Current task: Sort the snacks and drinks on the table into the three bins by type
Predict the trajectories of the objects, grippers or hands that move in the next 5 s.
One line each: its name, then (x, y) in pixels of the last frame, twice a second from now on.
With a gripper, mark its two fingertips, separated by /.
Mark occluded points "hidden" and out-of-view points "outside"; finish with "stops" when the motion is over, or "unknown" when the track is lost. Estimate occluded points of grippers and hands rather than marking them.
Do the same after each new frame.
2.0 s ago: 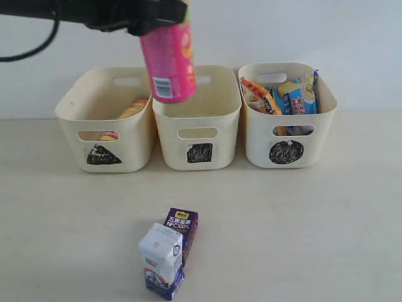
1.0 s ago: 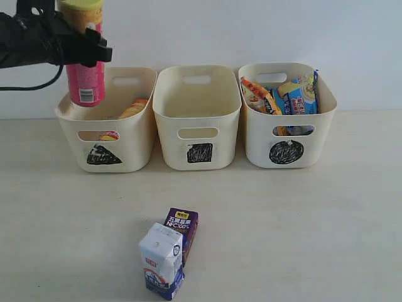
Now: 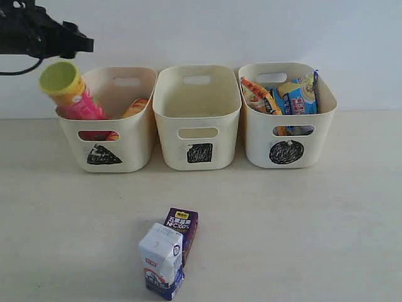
pink chips can with yellow lid: (80, 105) (90, 115) stops
robot's left gripper: (58, 37)/(85, 42) outside outside stops
robot's right gripper: outside outside outside outside outside outside outside (387, 169)/(387, 169) (302, 243)/(302, 243) (187, 289)/(227, 237) (143, 243)/(185, 205)

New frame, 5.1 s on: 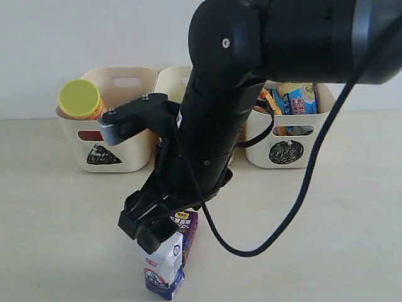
white and blue milk carton: (162, 261) (162, 261) (162, 260) (175, 150) (191, 57) (195, 83) (203, 104) (214, 122) (218, 128) hidden hidden
robot's right gripper: (143, 248)/(185, 209) (134, 276)/(169, 230) (145, 264)/(164, 238) (125, 146)/(148, 127) (180, 45)/(203, 37) (186, 83)/(205, 74) (181, 87)/(212, 73) (204, 87)/(227, 79) (176, 133)/(177, 132) (153, 203)/(215, 191) (141, 227)/(205, 223)

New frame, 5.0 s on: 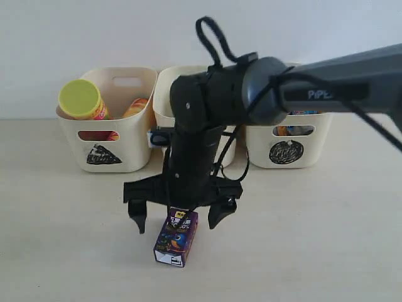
purple juice carton: (177, 237) (179, 237) (184, 201) (187, 113) (201, 82) (192, 98) (192, 132) (184, 137) stops
robot's right gripper: (141, 227)/(205, 223) (153, 245)/(204, 241) (162, 228)/(187, 225) (159, 102)/(186, 101) (183, 76)/(207, 78) (174, 93)/(195, 93) (172, 96)/(207, 94) (215, 101)/(216, 100) (220, 129)/(220, 128) (304, 152)/(304, 152) outside

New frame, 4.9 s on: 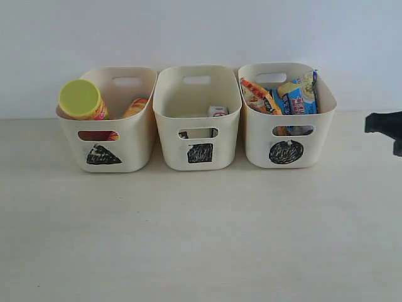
robot's right gripper: (397, 150)/(397, 150) outside outside outside outside outside stops

